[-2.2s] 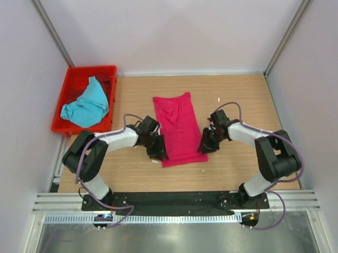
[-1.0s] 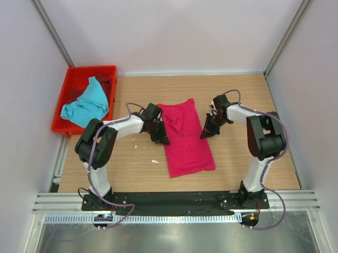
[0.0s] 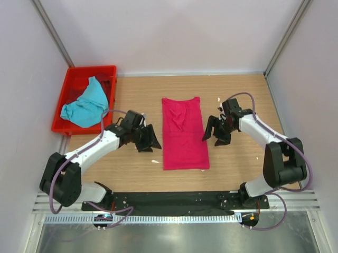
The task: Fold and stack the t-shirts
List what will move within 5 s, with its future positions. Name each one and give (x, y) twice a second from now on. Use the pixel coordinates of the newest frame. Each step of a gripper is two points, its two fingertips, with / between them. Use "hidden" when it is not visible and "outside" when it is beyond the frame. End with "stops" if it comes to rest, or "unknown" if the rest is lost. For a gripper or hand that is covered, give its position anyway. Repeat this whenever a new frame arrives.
robot's left gripper: (153, 150)/(161, 147) (158, 168)/(164, 162) (162, 170)/(166, 163) (165, 169)/(167, 166) (166, 167)/(167, 167) (166, 167)/(167, 167) (167, 167)/(167, 167) (167, 167)/(167, 167) (167, 167)/(167, 167) (167, 167)/(167, 167) (163, 168)/(163, 167)
robot's right gripper: (203, 140)/(214, 145) (205, 153)/(216, 159) (205, 154)/(216, 161) (205, 160)/(214, 166) (203, 162)/(210, 168) (204, 163)/(210, 169) (204, 163)/(209, 170) (205, 166)/(208, 170) stops

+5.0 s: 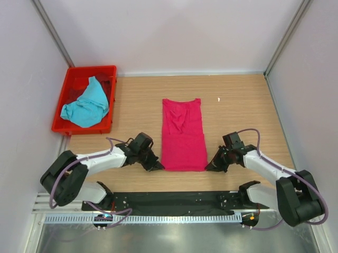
pink t-shirt: (183, 137) (179, 144) (177, 141) (176, 132) (176, 126) (173, 117) (173, 117) (174, 119) (177, 134) (177, 139) (177, 139)
robot's left gripper: (163, 167)/(163, 167) (164, 183)/(164, 183) (161, 155)/(161, 155) (157, 127)/(157, 127) (160, 112)/(160, 111) (147, 101)/(153, 93) (153, 122)/(163, 116) (157, 132)/(165, 128) (155, 157)/(165, 153) (155, 126)/(163, 124) (157, 122)/(165, 120)
robot's right gripper: (207, 169)/(207, 169) (209, 178)/(209, 178) (203, 150)/(203, 150) (197, 123)/(197, 123) (194, 108)/(194, 109) (197, 95)/(204, 99) (187, 116)/(197, 120) (186, 124)/(193, 126) (192, 141)/(201, 144) (194, 125)/(203, 127) (193, 123)/(198, 125)

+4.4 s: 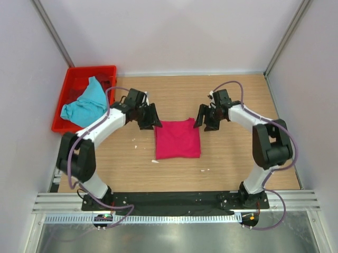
pink t-shirt: (177, 139) (177, 139) (177, 139) (177, 139) (176, 138) (174, 137) (172, 135) (168, 129) stops
robot's left gripper: (154, 129)/(162, 126) (157, 123)/(165, 121) (158, 122)/(165, 120) (158, 124)/(163, 123) (159, 122)/(159, 122) (154, 120)/(154, 120) (150, 121)/(150, 121) (141, 118)/(148, 116) (136, 111)/(148, 107) (144, 131)/(155, 127) (134, 135)/(144, 130)
robot's right gripper: (194, 127)/(204, 130) (193, 123)/(199, 125) (192, 119)/(197, 120) (191, 120)/(197, 122) (194, 121)/(194, 121) (192, 118)/(192, 118) (188, 112)/(188, 112) (180, 109)/(186, 111) (183, 111)/(195, 113) (181, 113)/(189, 115) (183, 114)/(183, 114)

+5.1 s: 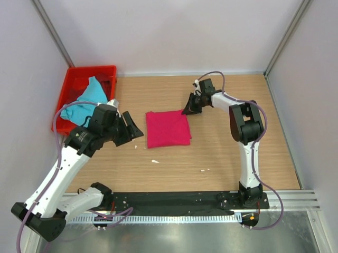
pink t-shirt: (168, 129) (197, 131) (226, 134) (234, 131) (253, 112) (254, 99) (250, 93) (246, 89) stops
robot's left gripper: (132, 138)/(142, 133) (138, 141)/(148, 137) (146, 144)/(154, 142) (148, 145)/(157, 143) (148, 150)/(156, 148) (151, 150)/(159, 147) (153, 147)/(161, 144) (154, 147)/(161, 145) (154, 148)/(162, 145) (155, 145)/(163, 143) (147, 147)/(156, 145)
robot's right gripper: (183, 114)/(183, 114) (218, 124)/(218, 124) (248, 139)/(248, 140) (260, 132)/(260, 132) (267, 98)/(267, 98) (263, 85)/(263, 85) (254, 80)/(254, 80) (256, 79)/(256, 80) (260, 75)/(261, 79) (255, 73)/(265, 83) (250, 66)/(267, 75)

